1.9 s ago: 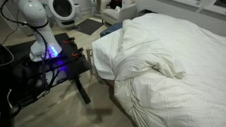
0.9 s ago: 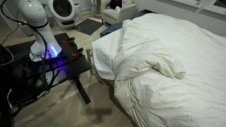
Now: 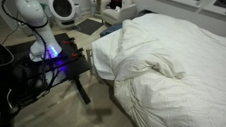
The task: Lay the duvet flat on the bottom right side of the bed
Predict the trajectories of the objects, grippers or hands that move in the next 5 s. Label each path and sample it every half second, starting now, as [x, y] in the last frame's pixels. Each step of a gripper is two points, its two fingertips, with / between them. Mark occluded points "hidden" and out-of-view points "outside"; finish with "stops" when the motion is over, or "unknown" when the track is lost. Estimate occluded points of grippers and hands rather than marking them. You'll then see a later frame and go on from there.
gripper: outside outside outside outside outside outside [165, 16]/[163, 11] [163, 29]/[162, 20] [160, 40]/[158, 31] [155, 54]/[153, 44] [144, 59]/[143, 50]

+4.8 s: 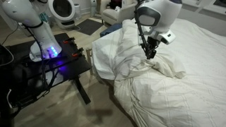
gripper: [149, 59]/[147, 49] [141, 58]/[140, 48] [141, 59]/[139, 49] [141, 61]/[138, 50] [141, 61]/[138, 51] [145, 66]/[140, 58] [147, 66]/[144, 62] [144, 63]/[143, 63] [140, 58]/[140, 58] [134, 54]/[134, 54] [128, 52]/[128, 51]

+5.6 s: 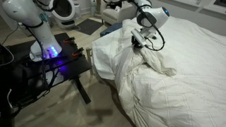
white duvet: [171, 70] [171, 70] [171, 70] [171, 70] [171, 70] [171, 70] [170, 69] [169, 69] [168, 68] [166, 68] [165, 67]
gripper: [132, 49]/[132, 48] [133, 42]/[132, 42] [129, 37]/[129, 37] [125, 37]/[125, 37] [125, 38]/[125, 38] [123, 35]/[123, 35] [115, 30]/[115, 30] [107, 29]/[106, 29] [100, 27]/[100, 27] [94, 26]/[94, 25] [88, 24]/[88, 24]

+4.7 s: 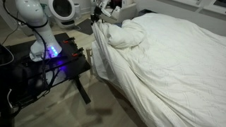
gripper: [92, 25]/[92, 25] [87, 23]/[87, 23] [88, 24]/[88, 24] [88, 24]/[88, 24] [88, 25]/[87, 24] [92, 24]/[89, 23] [105, 27]/[101, 26] [113, 31]/[108, 31] [120, 34]/[114, 34] [123, 35]/[114, 35] [124, 40]/[115, 39]

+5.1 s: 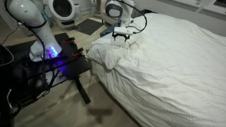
white duvet: [164, 70] [164, 70] [164, 70] [164, 70] [164, 70] [164, 69] [163, 69] [163, 68] [161, 66] stops
gripper: [125, 42]/[115, 41] [125, 45]/[117, 42] [124, 49]/[118, 44] [123, 51]/[118, 47] [121, 49]/[120, 48] [121, 42]/[120, 42] [120, 29]/[120, 29] [113, 21]/[112, 21] [101, 16]/[101, 16] [93, 16]/[92, 16] [84, 17]/[84, 17]

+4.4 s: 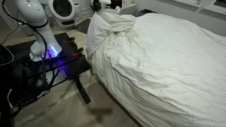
gripper: [94, 15]/[94, 15] [85, 17]/[85, 17] [82, 18]/[82, 18] [81, 24]/[81, 24] [79, 31]/[79, 31] [77, 35]/[77, 35] [76, 37]/[76, 37] [79, 36]/[79, 36] [81, 36]/[81, 36] [82, 35]/[82, 35] [82, 32]/[81, 34]

